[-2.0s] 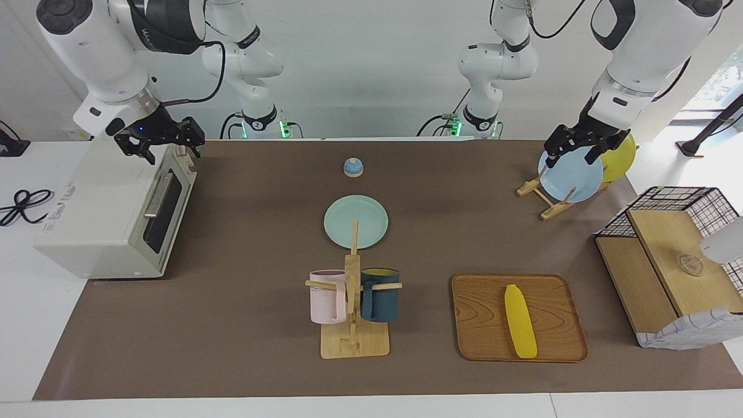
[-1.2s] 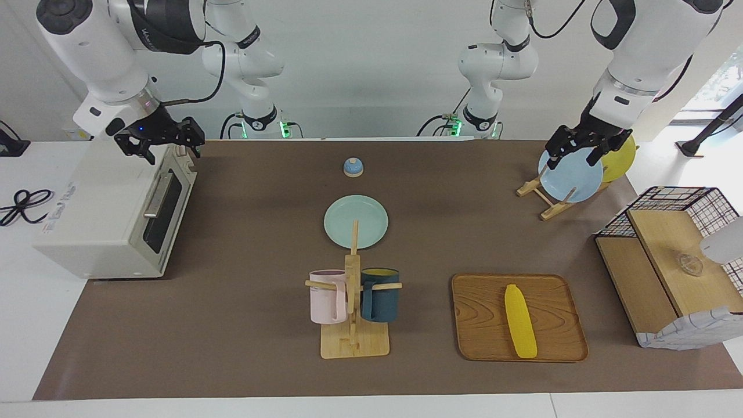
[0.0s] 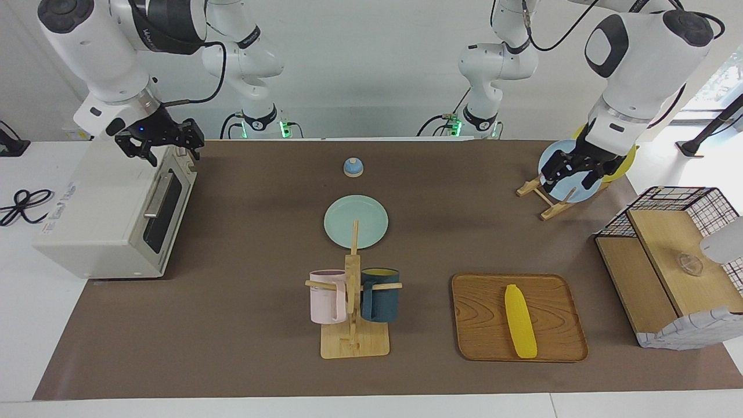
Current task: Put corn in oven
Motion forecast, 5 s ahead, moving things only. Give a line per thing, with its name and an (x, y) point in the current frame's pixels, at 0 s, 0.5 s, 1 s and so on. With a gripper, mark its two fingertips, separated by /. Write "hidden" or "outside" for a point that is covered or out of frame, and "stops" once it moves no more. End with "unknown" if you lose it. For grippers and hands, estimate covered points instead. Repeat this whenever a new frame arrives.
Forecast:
yellow corn cob: (520, 322) (520, 322) (520, 322) (520, 322) (520, 322) (520, 322) (520, 322) (516, 314) (467, 249) (402, 209) (366, 207)
oven door with glass window: (165, 212) (165, 212) (165, 212) (165, 212) (165, 212) (165, 212) (173, 212) (189, 215) (197, 221) (201, 226) (202, 226)
robot's left gripper: (546, 209)/(582, 205) (532, 266)/(566, 262) (521, 307)/(555, 302) (517, 315)/(551, 312) (507, 317)/(540, 315) (505, 321)/(538, 320) (507, 324)/(534, 323) (507, 322)/(526, 321) (466, 253)/(486, 251) (388, 210)/(407, 209) (354, 209)/(371, 209)
robot's right gripper: (158, 170)/(185, 166) (168, 187)/(168, 187) (172, 193)/(172, 193) (168, 193)/(168, 193) (154, 190)/(155, 190) (156, 191)/(157, 191) (181, 196)/(181, 196) (208, 210)/(209, 210) (227, 226)/(228, 226) (232, 231)/(233, 231) (234, 232)/(234, 232)

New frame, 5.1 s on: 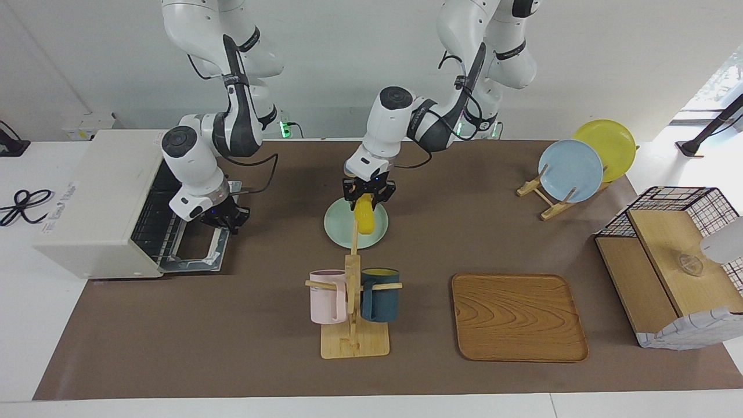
yellow corn cob: (363, 208) (359, 220) (359, 221) (359, 221) (359, 221) (359, 221) (359, 221) (360, 221) (356, 223) (322, 231) (280, 234)
light green plate: (355, 222) (355, 222) (355, 222) (355, 222) (355, 222) (355, 222) (356, 222) (357, 222) (354, 224) (331, 230) (289, 234)
robot's left gripper: (351, 212)/(369, 212) (346, 222)/(363, 222) (343, 221)/(369, 222) (384, 219)/(416, 218) (465, 214)/(498, 212) (536, 194)/(571, 192) (541, 179)/(577, 177) (539, 174)/(576, 172) (541, 172)/(578, 170) (539, 176)/(575, 174) (542, 171)/(579, 169)
robot's right gripper: (234, 233)/(234, 233) (239, 233)/(239, 233) (249, 235)/(253, 234) (233, 232)/(263, 230) (256, 218)/(290, 215) (337, 206)/(371, 204) (374, 222)/(405, 221) (379, 227)/(397, 226) (385, 224)/(387, 224) (350, 230)/(351, 230) (285, 225)/(286, 225)

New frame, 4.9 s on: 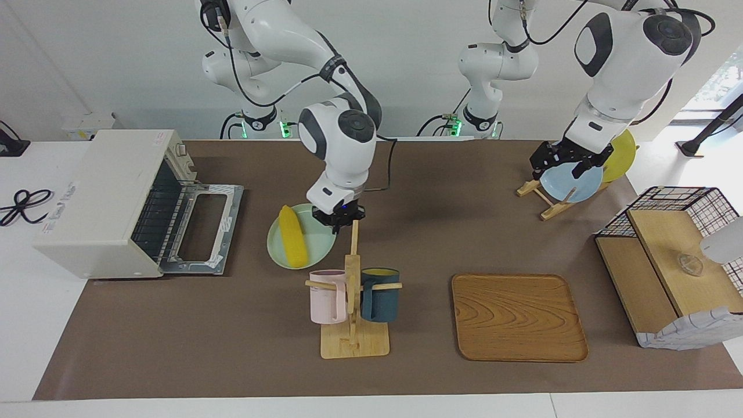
yellow corn cob: (293, 237) (199, 220) (160, 217) (159, 215) (167, 210) (175, 211) (175, 211) (175, 211) (173, 211) (167, 209) (149, 209)
light green plate: (301, 236) (208, 223) (168, 220) (163, 218) (164, 215) (171, 214) (171, 214) (171, 214) (169, 213) (164, 211) (147, 210)
oven door with glass window: (203, 229) (203, 229) (203, 229) (203, 229) (203, 229) (203, 229) (203, 229) (203, 229) (202, 227) (198, 223) (180, 214)
robot's right gripper: (290, 227)/(291, 227) (235, 219)/(236, 219) (204, 218)/(205, 218) (193, 215)/(194, 215) (188, 214)/(204, 215) (228, 217)/(234, 218) (249, 228)/(250, 228) (251, 233)/(251, 233) (235, 233)/(236, 233) (221, 218)/(222, 218) (176, 198)/(176, 198)

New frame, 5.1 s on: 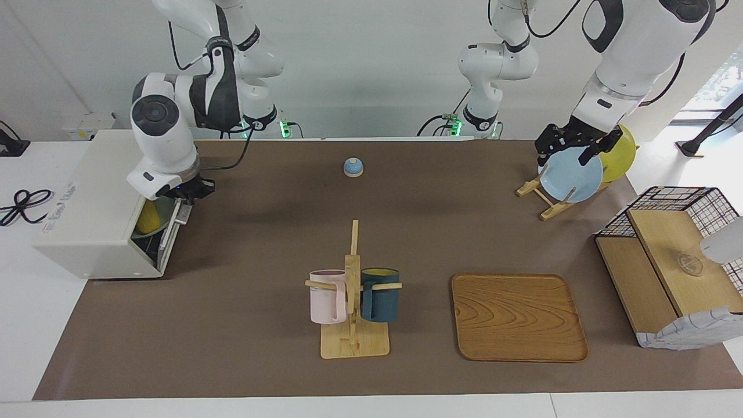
robot's right gripper: (170, 196)/(170, 196) (161, 195)/(161, 195) (161, 195)/(171, 195) (146, 189)/(184, 187) (158, 168)/(201, 162) (192, 163)/(234, 159) (193, 163)/(235, 158) (193, 162)/(235, 157) (189, 162)/(232, 158) (182, 166)/(224, 162) (174, 166)/(217, 163)

